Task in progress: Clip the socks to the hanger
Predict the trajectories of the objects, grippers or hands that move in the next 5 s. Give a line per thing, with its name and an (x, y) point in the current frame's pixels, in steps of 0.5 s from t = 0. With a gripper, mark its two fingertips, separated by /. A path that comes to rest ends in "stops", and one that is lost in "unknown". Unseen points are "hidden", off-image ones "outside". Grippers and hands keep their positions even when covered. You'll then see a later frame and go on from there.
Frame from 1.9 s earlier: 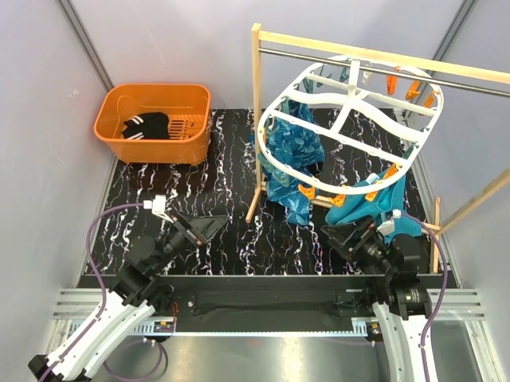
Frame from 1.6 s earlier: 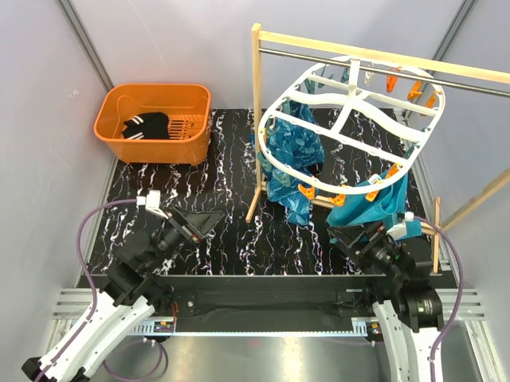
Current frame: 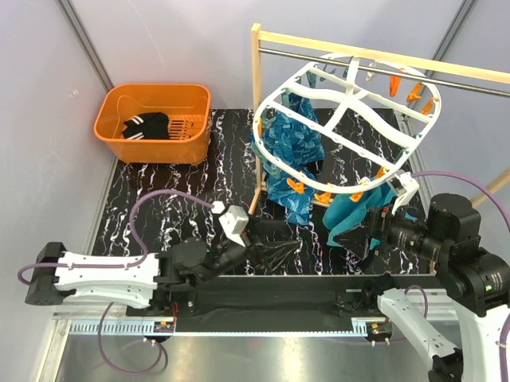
robot's left gripper: (285, 224)/(298, 242) (304, 207)/(323, 231) (308, 196)/(330, 220) (308, 194)/(330, 217) (307, 195)/(329, 219) (306, 197)/(327, 220) (297, 196)/(318, 218) (210, 183)/(230, 187) (158, 154)/(188, 143) (132, 111)/(150, 91) (141, 136)/(151, 116)
robot's right gripper: (336, 236)/(354, 227) (352, 214)/(373, 197) (356, 221)/(368, 201) (368, 200)/(387, 186) (357, 203)/(377, 186) (350, 194)/(367, 179) (355, 182)/(355, 182) (351, 187)/(351, 187) (351, 192)/(351, 192) (350, 196)/(350, 196) (355, 197)/(355, 197)

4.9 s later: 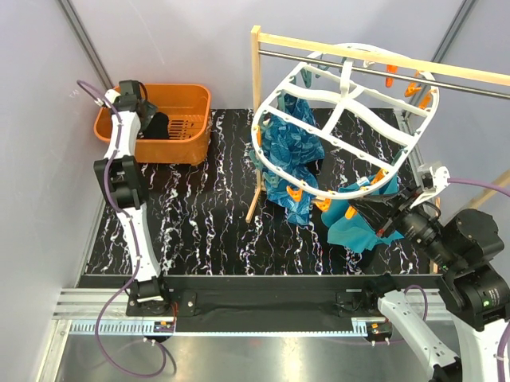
black sock with white stripes: (147, 125) (147, 125) (151, 125) (151, 117) (165, 108) (173, 127) (177, 140) (177, 151) (183, 147) (188, 143) (188, 143)
black sock with white stripes: (146, 132) (146, 132) (150, 131) (150, 122) (167, 114) (176, 131) (180, 141) (184, 151) (186, 150) stops
orange plastic basket: (155, 123) (155, 123) (157, 122) (158, 122) (158, 122) (157, 124) (158, 128) (160, 134) stops
robot's left gripper: (139, 135)/(151, 116) (144, 144)/(151, 125) (146, 137)/(147, 136) (137, 104)/(137, 104) (148, 93)/(148, 93) (162, 126)/(162, 126) (163, 145)/(163, 144) (158, 154)/(158, 154) (172, 138)/(175, 135) (169, 135)/(180, 123) (188, 138)/(200, 129)
robot's right gripper: (354, 197)/(354, 197) (355, 197)/(355, 197) (350, 196)/(350, 196) (350, 196)/(350, 196) (349, 197)/(349, 197) (348, 197)/(348, 197) (346, 197)/(346, 197) (345, 197)/(345, 197) stops

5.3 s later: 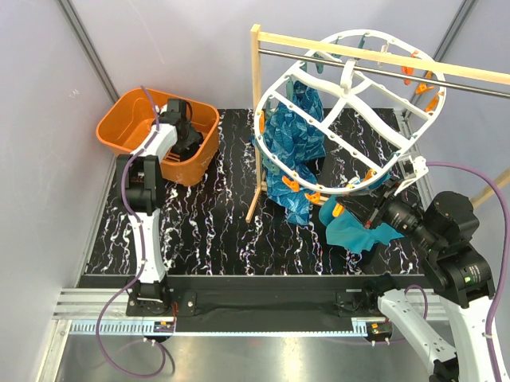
black sock with white stripes: (188, 143) (189, 139) (177, 129) (173, 121) (177, 123) (184, 131) (190, 135) stops
robot's left gripper: (186, 149)/(196, 142) (191, 141)/(191, 141) (171, 104)/(171, 104) (173, 110)/(173, 109) (172, 109)/(173, 108) (190, 136)/(196, 130) (166, 122)/(179, 111) (172, 144)/(182, 136) (175, 132)/(176, 132) (163, 92)/(163, 91) (167, 129)/(171, 125)

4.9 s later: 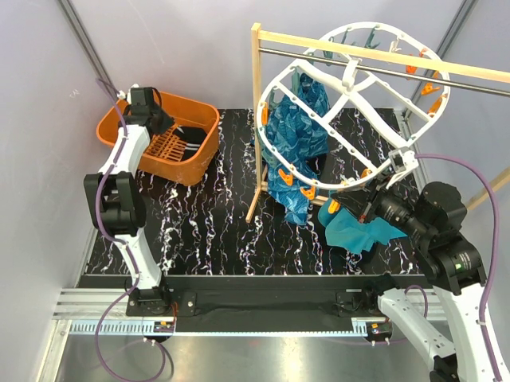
black sock with white stripes: (190, 135) (190, 135) (190, 135) (191, 135) (191, 134) (185, 125) (210, 137) (244, 184) (277, 257) (295, 272) (303, 261)
white round clip hanger: (353, 106) (353, 101) (352, 97) (351, 96) (351, 97) (353, 98) (355, 101) (355, 107) (351, 116) (345, 127) (348, 124)
teal socks: (360, 216) (361, 215) (362, 213) (362, 213) (363, 213) (363, 214) (362, 216) (360, 221) (356, 226) (352, 234) (355, 231)
robot's left gripper: (169, 126)/(171, 123) (165, 136)/(174, 128) (175, 137)/(188, 125) (182, 134)/(189, 125) (185, 129)/(185, 128) (179, 107)/(179, 107) (187, 96)/(187, 96) (242, 157)/(242, 157) (279, 247)/(279, 247) (309, 264)/(309, 264) (317, 251)/(317, 251)
robot's right gripper: (336, 193)/(336, 193) (343, 191)/(343, 191) (347, 189)/(347, 189) (349, 189)/(349, 189) (351, 190)/(351, 190) (350, 192)/(350, 192) (346, 195)/(346, 195) (337, 199)/(337, 199) (335, 210)/(335, 210) (335, 220)/(335, 220) (341, 216)/(341, 216)

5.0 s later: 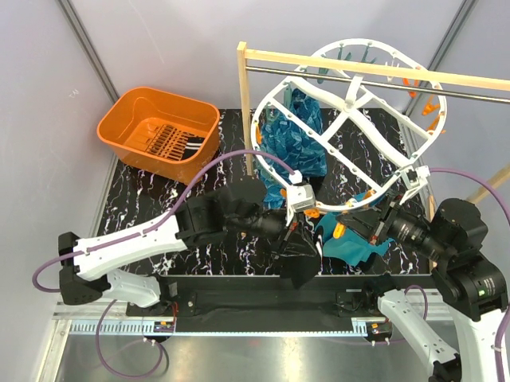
black sock with white stripes: (302, 262) (314, 255) (322, 254) (329, 261) (332, 261) (336, 259) (336, 257) (335, 255) (336, 253) stops
white round clip hanger: (348, 124) (343, 116) (347, 114) (348, 113) (349, 111) (350, 109) stops
robot's left gripper: (317, 252)/(317, 253) (320, 240)/(320, 241) (329, 236)/(329, 237) (338, 250)/(338, 250) (343, 247)/(343, 247) (347, 245)/(347, 245) (344, 244)/(344, 244) (344, 241)/(344, 241) (340, 243)/(340, 244) (345, 238)/(345, 239) (340, 242)/(340, 242)
robot's right gripper: (340, 216)/(340, 216) (347, 210)/(347, 210) (348, 208)/(348, 208) (347, 208)/(347, 208) stops

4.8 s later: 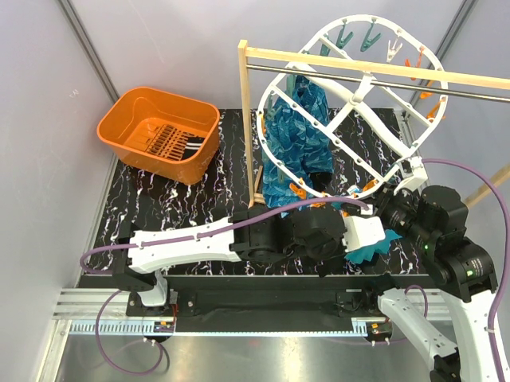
white round clip hanger: (352, 107) (353, 106) (354, 104) (355, 102) (356, 99) (360, 97) (363, 96) (366, 99) (369, 104) (371, 110) (370, 117)
wooden rack with metal rail: (371, 132) (371, 132) (371, 132) (372, 130) (373, 127) (375, 124) (376, 123) (378, 121) stops
blue patterned socks: (296, 143) (297, 143) (297, 142) (298, 141) (298, 139) (300, 138) (303, 138) (305, 139) (306, 141) (308, 143) (307, 148)
teal socks: (363, 226) (364, 225) (366, 224) (368, 223) (371, 221) stops
robot's left gripper: (342, 241)/(342, 242) (342, 239)/(342, 240) (339, 239)/(339, 240) (338, 237)/(338, 238) (338, 234)/(338, 235) (341, 230)/(341, 231) (347, 222)/(347, 223) (346, 220)/(346, 220) (344, 220)/(344, 220) (337, 210)/(340, 228) (291, 185)/(303, 209)
robot's right gripper: (346, 205)/(346, 205) (345, 204)/(345, 204) (345, 203)/(345, 203) (346, 202)/(346, 202) (346, 199)/(346, 199) (351, 195)/(351, 195) (352, 194)/(352, 194) (350, 195)/(352, 195) (343, 199)/(357, 201) (343, 202)/(367, 207) (351, 211)/(378, 213)

